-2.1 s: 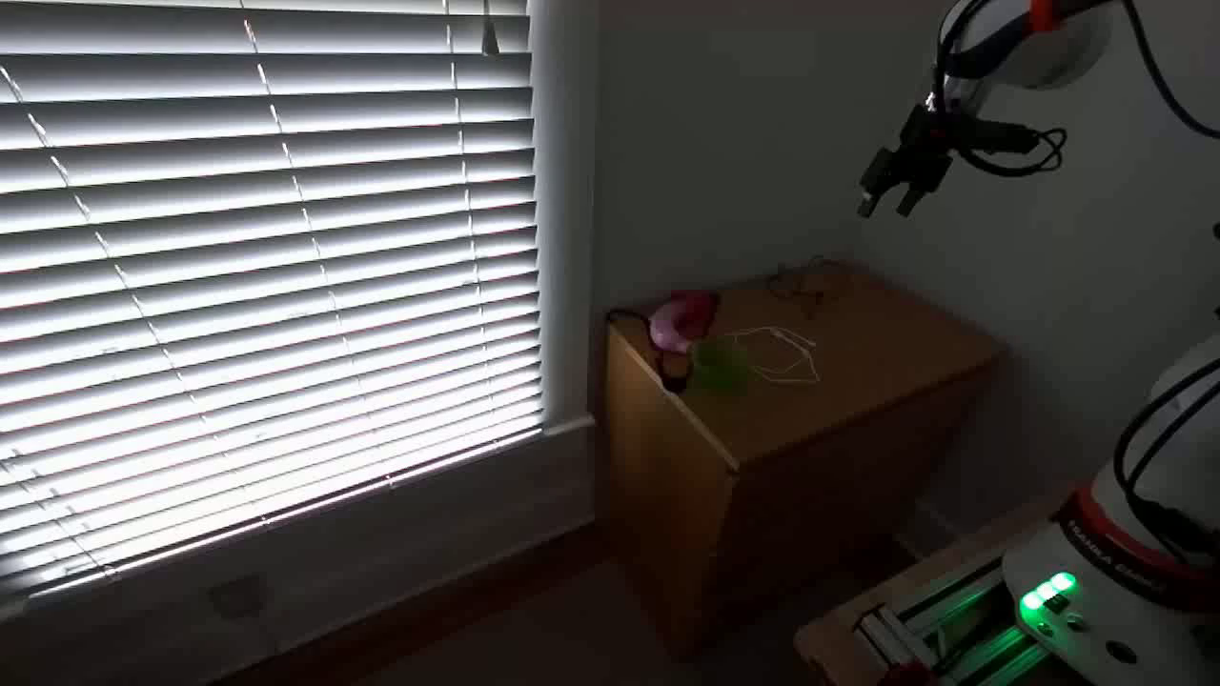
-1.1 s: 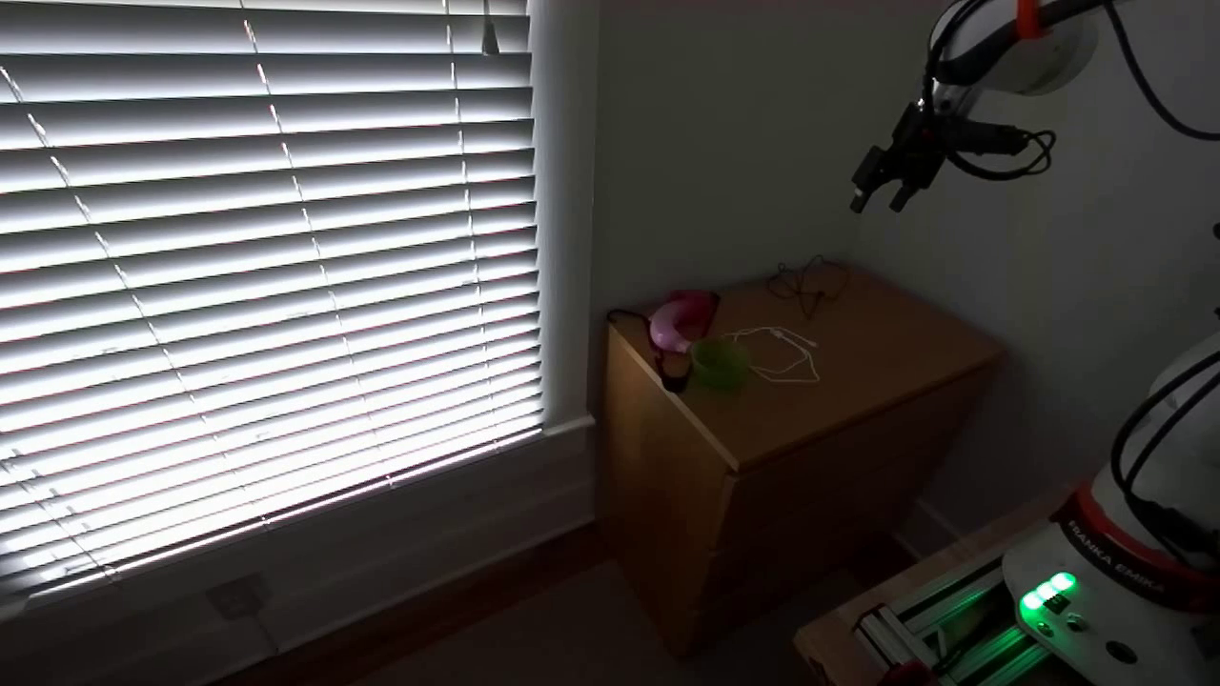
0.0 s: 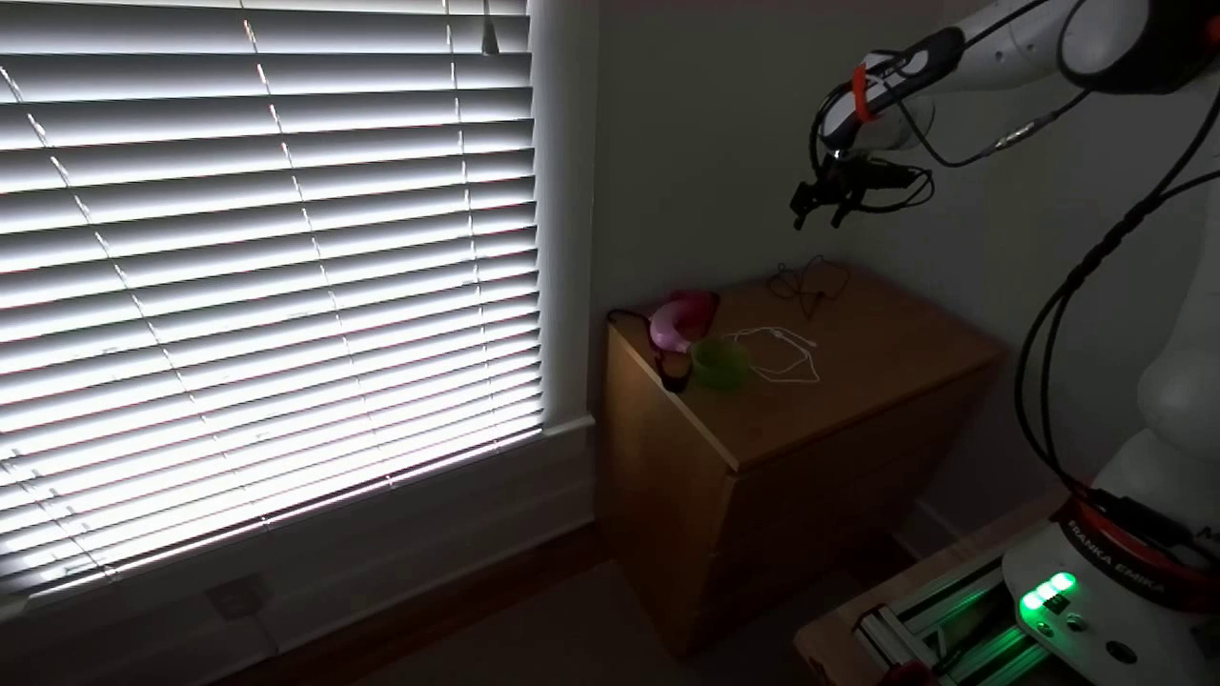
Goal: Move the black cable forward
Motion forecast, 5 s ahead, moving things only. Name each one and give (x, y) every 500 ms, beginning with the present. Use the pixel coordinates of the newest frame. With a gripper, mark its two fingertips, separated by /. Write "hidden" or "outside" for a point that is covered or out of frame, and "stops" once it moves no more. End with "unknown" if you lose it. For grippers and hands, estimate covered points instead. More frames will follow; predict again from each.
black cable: (806, 284) (806, 284) (806, 284) (806, 284) (806, 284) (805, 285) (804, 286) (803, 288) (800, 291) (812, 289) (850, 281)
black robot gripper: (797, 229)/(835, 227) (779, 238)/(815, 239) (780, 238)/(816, 240) (789, 262)/(827, 262) (785, 276)/(822, 278) (779, 274)/(815, 276) (778, 273)/(813, 275) (781, 276)/(807, 278) (788, 279)/(799, 281) (813, 270)/(819, 270) (866, 253)/(872, 253)

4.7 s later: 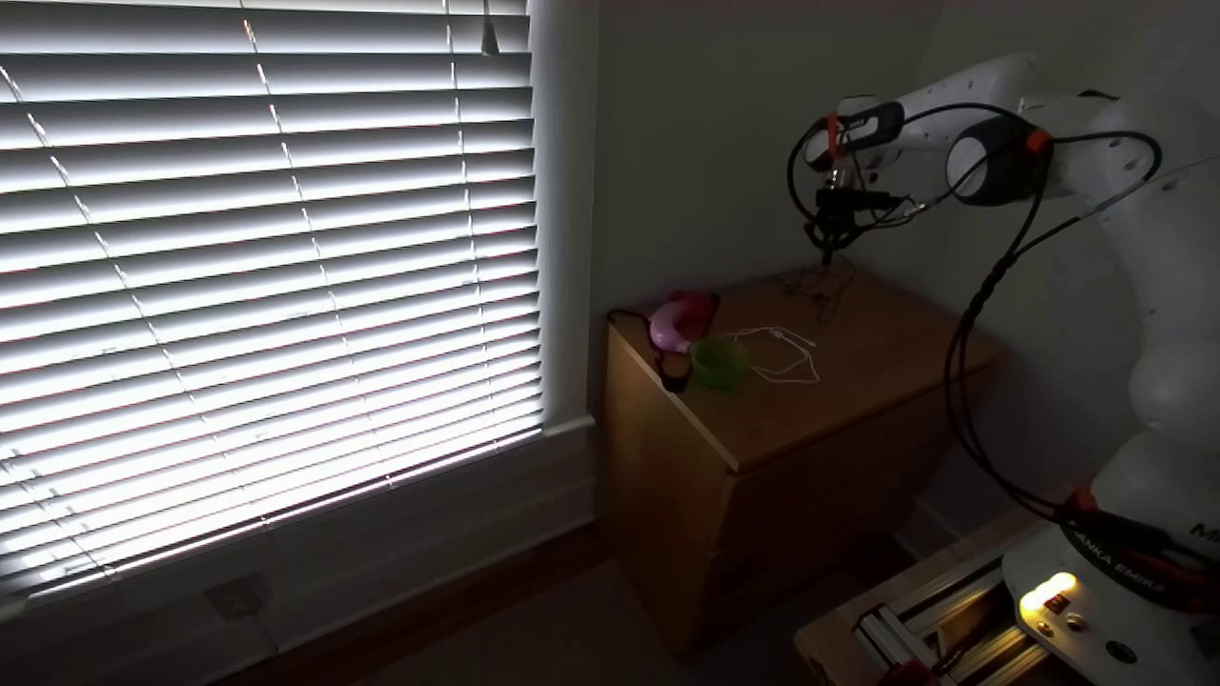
black cable: (818, 288) (865, 277) (913, 267) (899, 287) (885, 307) (872, 327) (866, 331) (862, 322) stops
black robot gripper: (823, 265)/(829, 265) (887, 247)/(893, 247) (951, 229)/(957, 229) (930, 251)/(936, 251) (908, 273)/(914, 273) (887, 296)/(893, 296) (872, 309)/(877, 309) (861, 307)/(866, 307) (856, 278)/(876, 281) (854, 237)/(894, 243) (852, 217)/(898, 227)

